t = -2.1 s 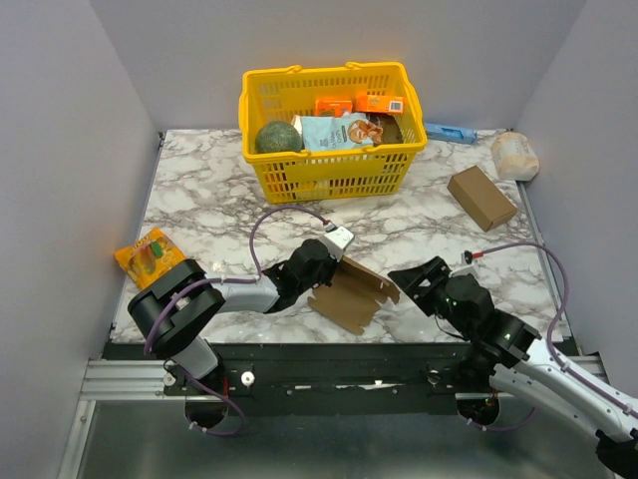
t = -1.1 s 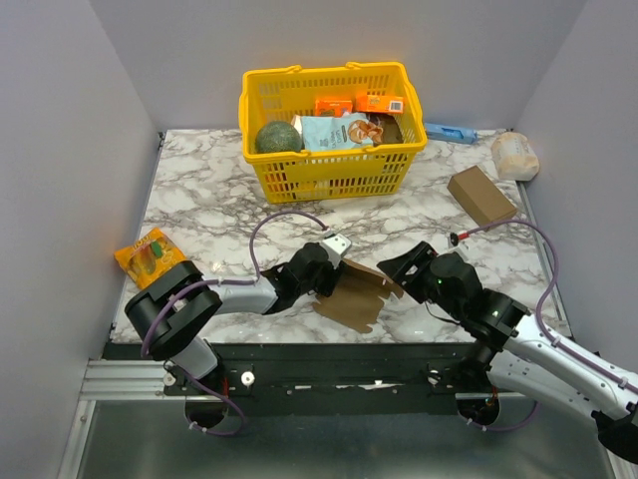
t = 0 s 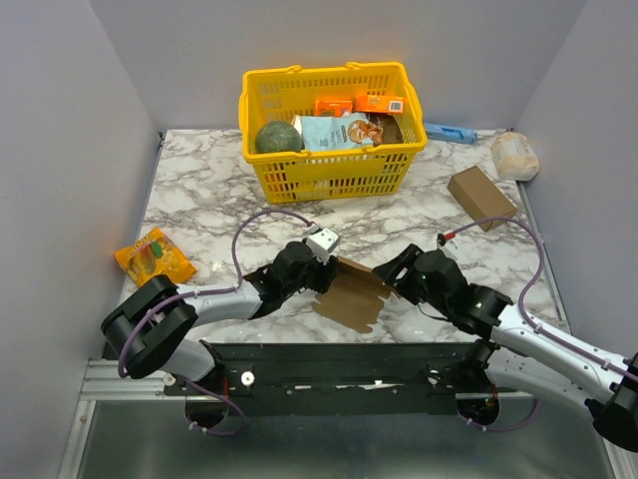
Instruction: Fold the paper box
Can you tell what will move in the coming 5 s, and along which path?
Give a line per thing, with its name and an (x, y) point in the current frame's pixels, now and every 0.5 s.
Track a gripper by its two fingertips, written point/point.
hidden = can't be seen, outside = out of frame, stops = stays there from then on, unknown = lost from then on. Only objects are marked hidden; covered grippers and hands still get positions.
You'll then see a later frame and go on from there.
robot's left gripper: (322, 262)/(336, 272) (314, 244)/(333, 252) (324, 251)/(340, 253) (327, 254)/(343, 256) (333, 257)/(341, 259) stops
robot's right gripper: (375, 269)/(391, 282) (378, 266)/(394, 275) (378, 268)/(395, 277) (378, 268)/(395, 278) (379, 269)/(395, 279) (380, 269)/(396, 279) (380, 270)/(396, 281) (378, 276)/(393, 288) (372, 276)/(385, 288) (368, 279)/(380, 290) (373, 278)/(380, 287)

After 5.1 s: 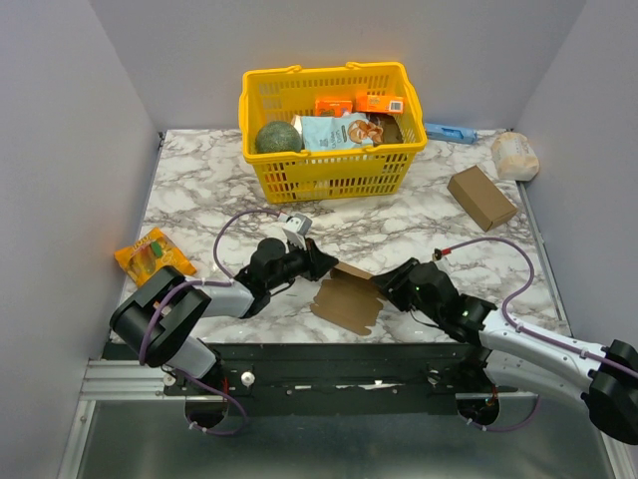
robot's left gripper: (334, 260)/(336, 261) (333, 259)/(335, 260) (333, 259)/(335, 260) (335, 258)/(336, 258) (335, 254)/(337, 254) (336, 254)/(337, 255) (336, 254)/(338, 254) (335, 253)/(337, 254) (336, 254)/(337, 254) (334, 254)/(336, 254) (320, 257)/(338, 263)
robot's right gripper: (373, 278)/(380, 287) (372, 272)/(376, 278) (372, 271)/(374, 273) (375, 271)/(376, 274) (379, 282)/(392, 293) (376, 287)/(390, 297) (376, 281)/(390, 292) (373, 278)/(388, 286) (373, 281)/(389, 290) (378, 283)/(396, 295) (377, 282)/(395, 293)

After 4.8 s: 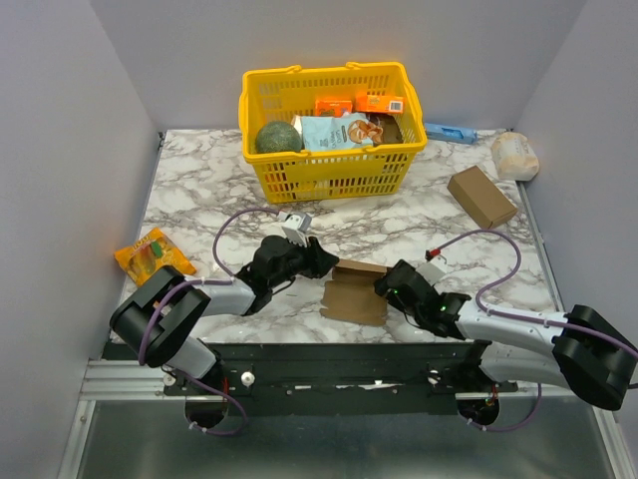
robot's left gripper: (329, 255)/(338, 258) (308, 260)/(330, 267) (308, 278)/(329, 291) (320, 274)/(339, 283) (326, 267)/(337, 271) (329, 265)/(341, 270) (340, 264)/(340, 265) stops
robot's right gripper: (377, 281)/(395, 293) (378, 282)/(396, 294) (380, 282)/(398, 294) (380, 281)/(397, 293) (381, 282)/(398, 294) (381, 283)/(398, 294) (383, 283)/(400, 295) (389, 285)/(401, 295) (390, 285)/(404, 296) (391, 290)/(402, 299) (389, 293)/(400, 301)

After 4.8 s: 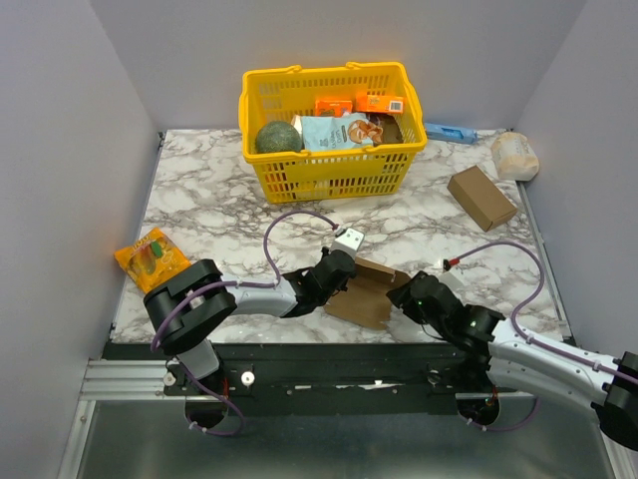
brown unfolded cardboard box: (364, 292) (361, 293) (361, 293) (360, 292) (359, 291) (357, 289) (354, 287) (352, 285) (351, 283) stops
robot's left gripper: (343, 264)/(344, 264) (342, 266)/(342, 266) (342, 266)/(342, 266) (341, 266)/(341, 266) (340, 266)/(340, 266) (338, 264)/(338, 264) (333, 262)/(333, 262) (330, 254)/(330, 254) stops
robot's right gripper: (389, 293)/(399, 301) (385, 290)/(397, 299) (387, 287)/(397, 295) (387, 283)/(391, 286) (383, 280)/(387, 282) (377, 279)/(380, 281) (372, 276)/(376, 278) (355, 288)/(371, 292) (383, 231)/(398, 235) (397, 271)/(413, 276) (385, 272)/(399, 274)

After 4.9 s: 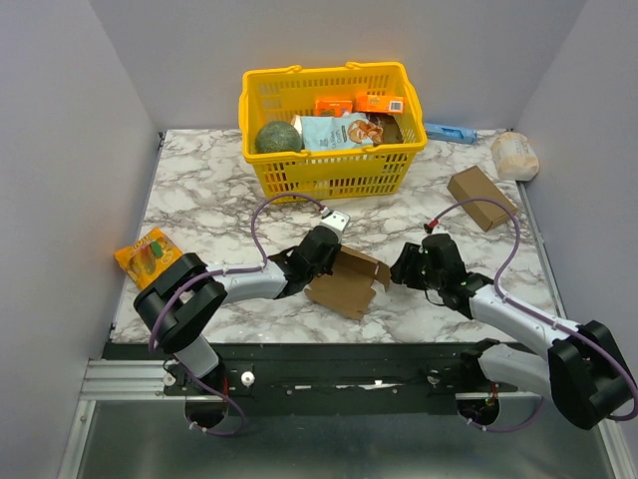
robot's right gripper: (387, 272)/(402, 276) (376, 274)/(386, 276) (379, 278)/(391, 285) (382, 281)/(395, 284) (371, 282)/(382, 282) (374, 287)/(385, 287) (377, 291)/(387, 291) (374, 295)/(385, 294) (365, 290)/(376, 288) (369, 282)/(381, 281) (375, 276)/(385, 275)

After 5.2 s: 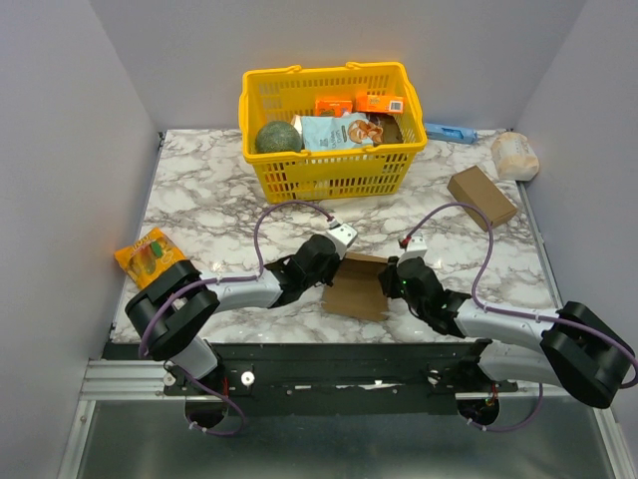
brown unfolded cardboard box: (357, 286) (364, 286) (367, 285) (365, 284) (364, 285) (350, 285) (342, 288) stops
robot's left gripper: (337, 263)/(337, 263) (342, 266)/(342, 266) (344, 267)/(344, 267) (340, 264)/(341, 264) (338, 263)/(338, 263) (332, 258)/(332, 258) (327, 260)/(327, 260) (311, 255)/(334, 272) (313, 244)/(334, 252) (321, 247)/(337, 252) (323, 253)/(335, 257)
robot's right gripper: (381, 274)/(386, 273) (388, 270)/(392, 270) (392, 268)/(394, 269) (391, 268)/(392, 268) (390, 269)/(391, 270) (380, 273)/(403, 277) (365, 284)/(388, 282) (368, 278)/(389, 284) (376, 285)/(386, 295) stops

